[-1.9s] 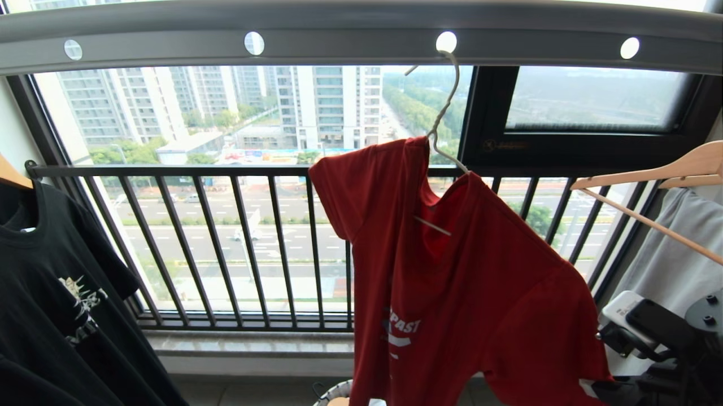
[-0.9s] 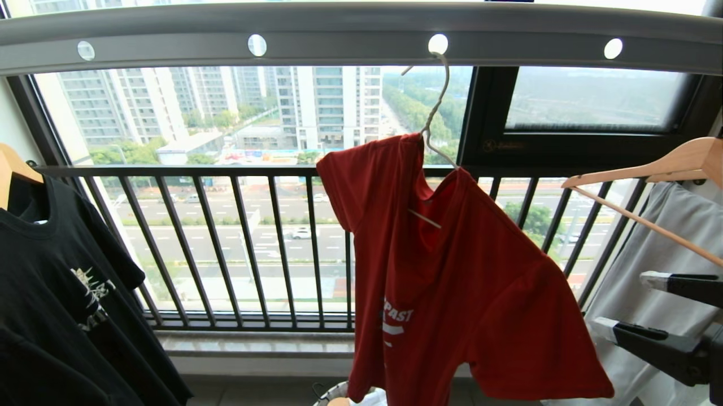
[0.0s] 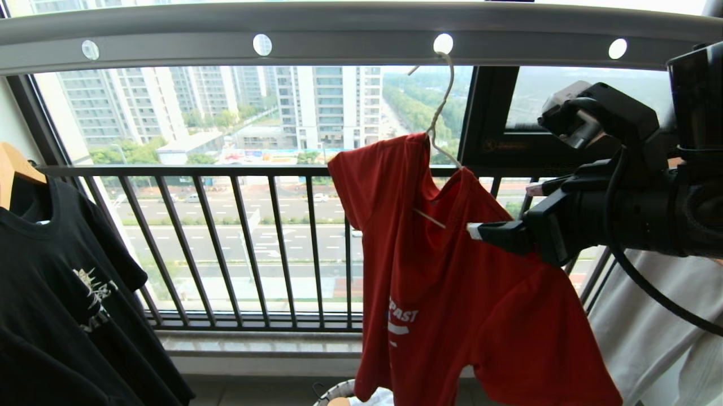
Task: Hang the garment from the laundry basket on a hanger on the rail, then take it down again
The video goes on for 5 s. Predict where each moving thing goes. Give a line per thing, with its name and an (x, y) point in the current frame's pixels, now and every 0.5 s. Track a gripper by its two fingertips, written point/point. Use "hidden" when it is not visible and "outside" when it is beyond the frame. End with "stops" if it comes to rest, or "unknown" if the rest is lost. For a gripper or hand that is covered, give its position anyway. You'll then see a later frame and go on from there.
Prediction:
red printed T-shirt: (465, 286) (468, 286) (471, 285) (481, 291) (468, 295) (473, 295) (480, 296) (486, 299) (485, 299) (477, 296) (470, 295)
white wire hanger: (437, 176) (440, 177) (442, 178) (444, 182) (435, 186) (433, 187) (436, 188) (442, 192) stops
robot's left gripper: outside outside (65, 139)/(64, 139) (223, 201)/(224, 202) (367, 190)/(369, 191) (388, 174)/(422, 184) (380, 170)/(435, 186) (392, 170)/(421, 179) (396, 164)/(398, 165) (373, 149)/(376, 149) (354, 150)/(356, 150)
robot's right gripper: (474, 231)/(531, 193) (468, 227)/(503, 199) (483, 216)/(486, 213) (489, 216)/(492, 214) (482, 223)/(485, 220) (482, 224)/(485, 221) (485, 226)/(488, 223) (493, 226)/(495, 222) (500, 232)/(503, 229) (501, 229)/(504, 225) (502, 226)/(505, 223)

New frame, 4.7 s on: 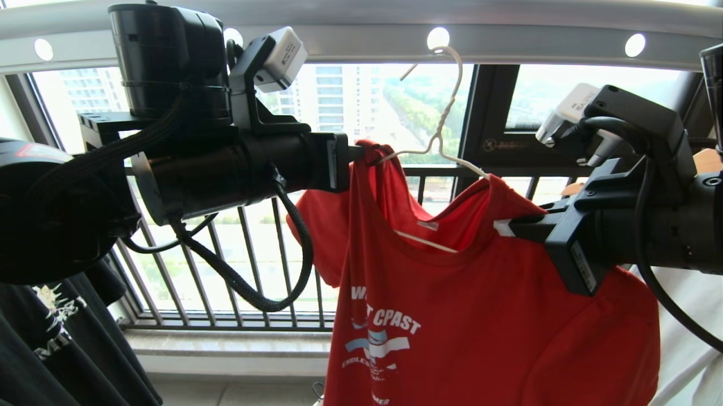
red printed T-shirt: (471, 295) (468, 295) (469, 297) (471, 298) (474, 299) (467, 300) (464, 300) (463, 299) (459, 298) (454, 298) (448, 297)
white wire hanger: (442, 192) (443, 192) (442, 192) (440, 192) (439, 192) (434, 193) (428, 194) (423, 193) (421, 192) (417, 192) (413, 191)
robot's left gripper: (361, 146)/(363, 146) (355, 154)/(358, 154) (353, 157)/(363, 158) (318, 156)/(361, 159) (269, 179)/(309, 179) (229, 186)/(234, 193) (259, 204)/(265, 226) (293, 207)/(301, 228) (297, 216)/(303, 231) (297, 223)/(298, 224) (285, 222)/(286, 223)
robot's right gripper: (502, 227)/(505, 224) (502, 226)/(505, 222) (500, 227)/(503, 223) (499, 227)/(502, 224) (499, 227)/(501, 224) (495, 230)/(497, 226) (491, 228)/(493, 224) (487, 228)/(489, 224) (483, 226)/(485, 222) stops

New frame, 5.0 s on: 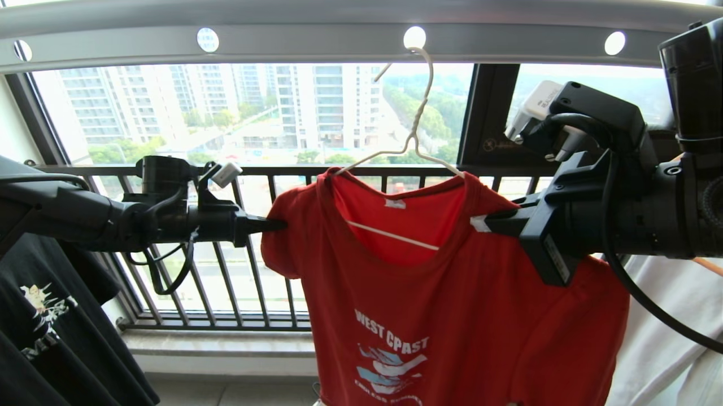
red printed T-shirt: (448, 297) (447, 297) (447, 298) (447, 298) (450, 298) (445, 297) (447, 291) (459, 289) (473, 288) (457, 293) (436, 297)
white wire hanger: (413, 191) (412, 189) (412, 189) (411, 189) (411, 189) (411, 188) (427, 182) (437, 178) (445, 173) (432, 175) (417, 182)
robot's left gripper: (285, 222)/(286, 223) (278, 234)/(279, 235) (277, 255)/(278, 255) (271, 248)/(272, 249) (238, 234)/(255, 239) (213, 221)/(214, 221) (203, 211)/(204, 212) (204, 218)/(205, 218) (191, 218)/(192, 219) stops
robot's right gripper: (477, 224)/(480, 221) (477, 223)/(480, 220) (478, 223)/(480, 219) (478, 221)/(480, 217) (475, 224)/(478, 220) (472, 228)/(477, 221) (469, 240)/(499, 199) (531, 274)/(570, 229) (571, 313)/(610, 268) (562, 356)/(591, 302) (540, 399)/(555, 326)

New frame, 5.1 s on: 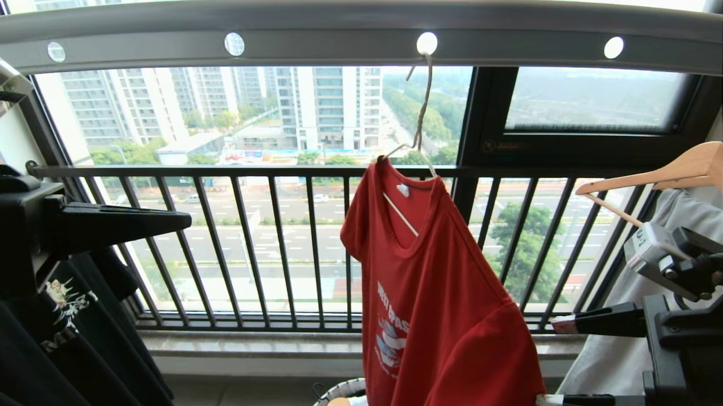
red printed T-shirt: (434, 298) (439, 299) (446, 295) (459, 292) (461, 292) (451, 293) (433, 291) (420, 283) (430, 282) (452, 282) (463, 289)
white wire hanger: (415, 183) (420, 183) (426, 180) (437, 176) (437, 175) (428, 178) (417, 180) (415, 181) (431, 182) (451, 185) (454, 186)
robot's right gripper: (542, 402)/(556, 327) outside/(561, 333) outside/(553, 343) (501, 398)/(522, 312) (505, 382)/(520, 338) (509, 359)/(509, 358) (507, 374)/(508, 373) (514, 403)/(514, 402) outside outside outside

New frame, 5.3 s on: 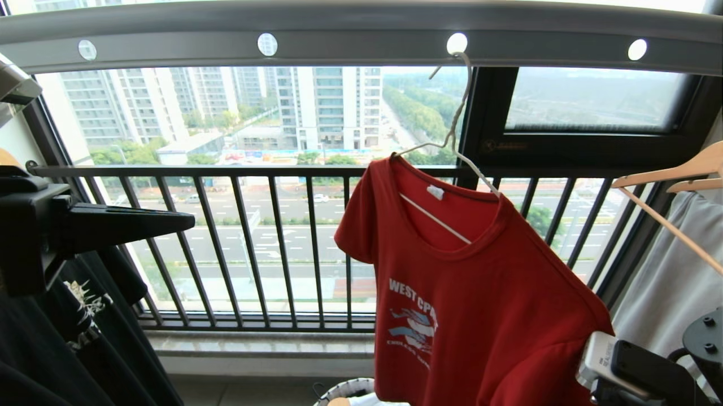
red printed T-shirt: (468, 295) (449, 294) (459, 295) (477, 298) (494, 301) (472, 296) (451, 291) (433, 287) (421, 283) (443, 288) (469, 297)
white wire hanger: (450, 186) (423, 180) (432, 181) (450, 184) (468, 187) (458, 185) (439, 181) (421, 175) (416, 172) (438, 176) (460, 182)
robot's left gripper: (190, 215)/(191, 216) (192, 221)/(193, 222) (179, 259)/(180, 260) outside outside outside outside outside outside stops
robot's right gripper: outside outside/(622, 378) (702, 379)/(705, 333) outside outside outside outside outside stops

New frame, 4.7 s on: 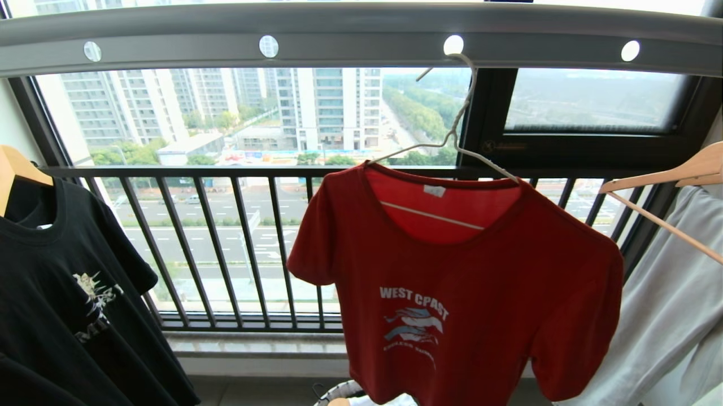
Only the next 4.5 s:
red printed T-shirt: (456, 292) (475, 300) (453, 295) (437, 289) (432, 286) (437, 286) (472, 295) (477, 298) (453, 292) (441, 290)
white wire hanger: (450, 178) (464, 183) (445, 182) (424, 176) (419, 173) (430, 175) (455, 180) (460, 184) (439, 180) (423, 175)
robot's right gripper: outside outside outside outside outside outside (656, 172)/(667, 157) (547, 156)/(571, 137) (502, 153)/(528, 141) (452, 151)/(480, 140)

